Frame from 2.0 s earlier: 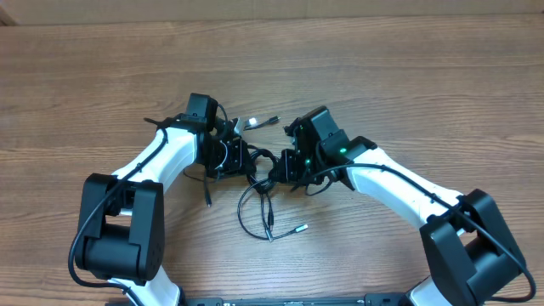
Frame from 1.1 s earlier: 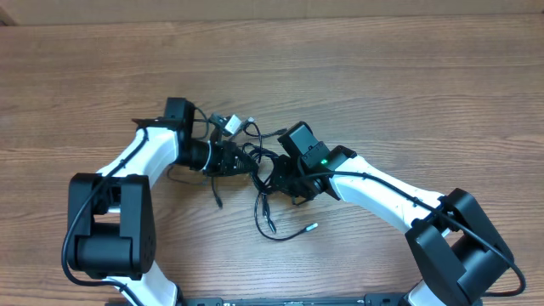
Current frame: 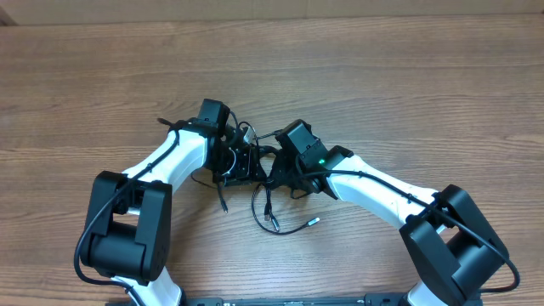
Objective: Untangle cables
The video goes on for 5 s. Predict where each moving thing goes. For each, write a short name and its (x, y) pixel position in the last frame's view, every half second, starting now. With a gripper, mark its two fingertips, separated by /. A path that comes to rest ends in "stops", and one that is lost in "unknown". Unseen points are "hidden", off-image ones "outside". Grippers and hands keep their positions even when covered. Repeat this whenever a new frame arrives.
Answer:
tangled black cables: (260, 170) (259, 170) (260, 170) (259, 168) (254, 164) (250, 159) (259, 159) (260, 158) (262, 159) (270, 161) (278, 163)
robot's left gripper: (252, 181)/(264, 178) (248, 176)/(262, 171) (259, 173)/(263, 172) (258, 169)/(258, 169) (244, 163)/(244, 163) (240, 160)/(240, 160) (256, 162)/(256, 162) (257, 164)/(258, 164) (247, 162)/(247, 162) (237, 155)/(238, 154) (253, 166)/(260, 164)
robot's right gripper: (283, 183)/(283, 183) (283, 183)/(283, 183) (284, 182)/(284, 182) (283, 183)/(283, 183) (275, 181)/(275, 181) (269, 174)/(281, 178) (261, 177)/(274, 183) (282, 183)/(282, 183) (277, 178)/(278, 178) (297, 181)/(297, 182) (298, 179)/(298, 179)

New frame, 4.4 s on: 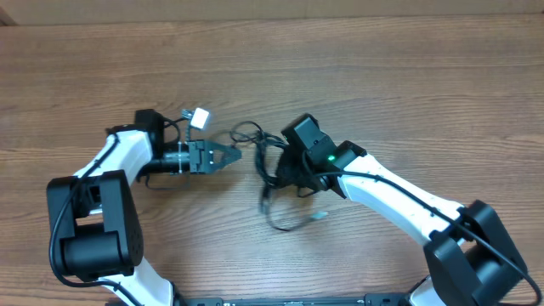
tangled black cables: (268, 161) (278, 162) (278, 163) (278, 163) (277, 161) (275, 150) (270, 148) (272, 165) (273, 166) (268, 152) (274, 161)
robot's left gripper: (241, 155)/(241, 155) (250, 172)/(255, 169) (269, 160)/(278, 158) (263, 165)/(273, 163) (269, 160)/(276, 159) (273, 154)/(273, 154) (249, 124)/(249, 124) (260, 166)/(266, 164) (269, 161)/(269, 161) (260, 146)/(260, 146) (238, 146)/(243, 143)
robot's right gripper: (289, 179)/(289, 179) (298, 179)/(298, 179) (298, 179)/(298, 179) (298, 179)/(298, 179) (299, 178)/(300, 178) (299, 177)/(299, 177) (296, 177)/(296, 177) (295, 182)/(295, 182) (296, 181)/(296, 181) (288, 171)/(288, 171) (299, 181)/(299, 181)

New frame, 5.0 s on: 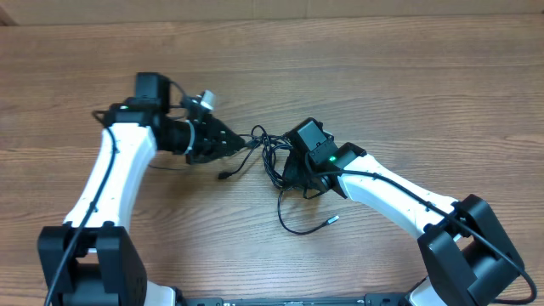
tangled black cables: (274, 161) (277, 163) (277, 163) (276, 162) (270, 160) (267, 164) (268, 162) (269, 150) (264, 144) stops
robot's left gripper: (238, 146)/(243, 143) (263, 165)/(276, 163) (264, 159)/(268, 158) (270, 156)/(271, 156) (232, 155)/(244, 150) (259, 167)/(260, 167) (260, 161)/(260, 161) (271, 156)/(271, 155) (265, 149)/(266, 148) stops
robot's right gripper: (299, 181)/(299, 181) (300, 181)/(300, 181) (300, 181)/(300, 181) (299, 180)/(299, 180) (299, 181)/(300, 181) (283, 182)/(290, 184) (304, 171)/(318, 178) (286, 168)/(298, 173) (290, 159)/(297, 163) (273, 161)/(281, 165) (291, 157)/(298, 161)

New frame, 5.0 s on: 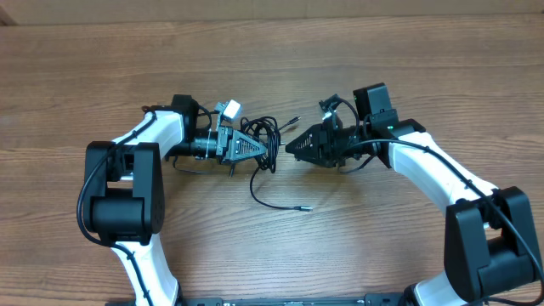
tangled black cables: (264, 144) (263, 144) (262, 146) (264, 148) (262, 149) (261, 148) (269, 151) (272, 155) (278, 165) (289, 183) (289, 183)
robot's left gripper: (265, 150)/(265, 150) (266, 149)/(266, 149) (265, 151)/(265, 150) (264, 153)/(264, 153) (264, 153)/(264, 153) (263, 152)/(263, 152) (262, 153)/(263, 153) (264, 154)/(264, 154) (268, 183)/(269, 182) (239, 166)/(275, 165) (245, 173)/(277, 160)
robot's right gripper: (291, 157)/(298, 161) (274, 167)/(282, 169) (271, 164)/(279, 167) (297, 169)/(306, 172) (275, 178)/(285, 179) (267, 163)/(277, 165) (306, 161)/(306, 161) (382, 163)/(386, 164) (341, 168)/(374, 176) (319, 177)/(358, 179) (319, 177)/(358, 180)

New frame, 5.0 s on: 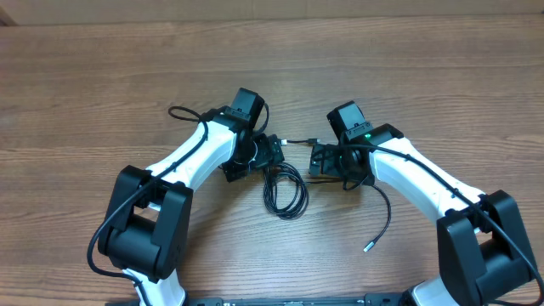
tangled black cables: (289, 183) (266, 165) (267, 165) (268, 165) (271, 169) (270, 176) (269, 176) (269, 176) (269, 177) (267, 182) (265, 186)
robot's left gripper: (245, 173)/(277, 160) (240, 131)/(246, 130) (237, 152)/(257, 150) (248, 152)/(248, 152) (256, 151)/(256, 151) (250, 152)/(258, 159) (228, 175)/(255, 183) (238, 184)/(244, 186) (240, 184)/(247, 188) (230, 180)/(231, 181) (237, 185)/(240, 186)
robot's right gripper: (319, 177)/(358, 180) (319, 177)/(358, 180) (319, 177)/(358, 180) (319, 177)/(358, 180) (322, 176)/(361, 177) (291, 153)/(306, 153) (291, 154)/(306, 153) (292, 161)/(307, 160) (292, 162)/(307, 161) (290, 169)/(306, 171) (285, 175)/(298, 177)

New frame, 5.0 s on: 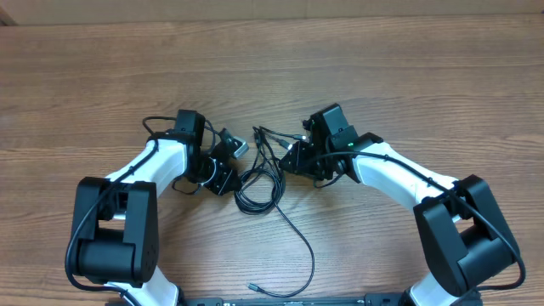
tangled black cables: (265, 186) (266, 187) (267, 187) (271, 184) (273, 182) (273, 181) (271, 181) (271, 181) (271, 181) (273, 179) (276, 175)
robot's left gripper: (237, 185)/(240, 186) (240, 184)/(243, 186) (242, 183)/(242, 184) (241, 183)/(243, 183) (238, 181)/(254, 189) (245, 180)/(246, 180) stops
robot's right gripper: (285, 175)/(298, 177) (294, 168)/(305, 168) (295, 180)/(304, 178) (286, 177)/(291, 175) (301, 170)/(301, 170) (306, 173)/(306, 173) (353, 169)/(360, 167) (301, 175)/(318, 170) (299, 169)/(311, 166) (294, 167)/(305, 164) (302, 169)/(302, 169)

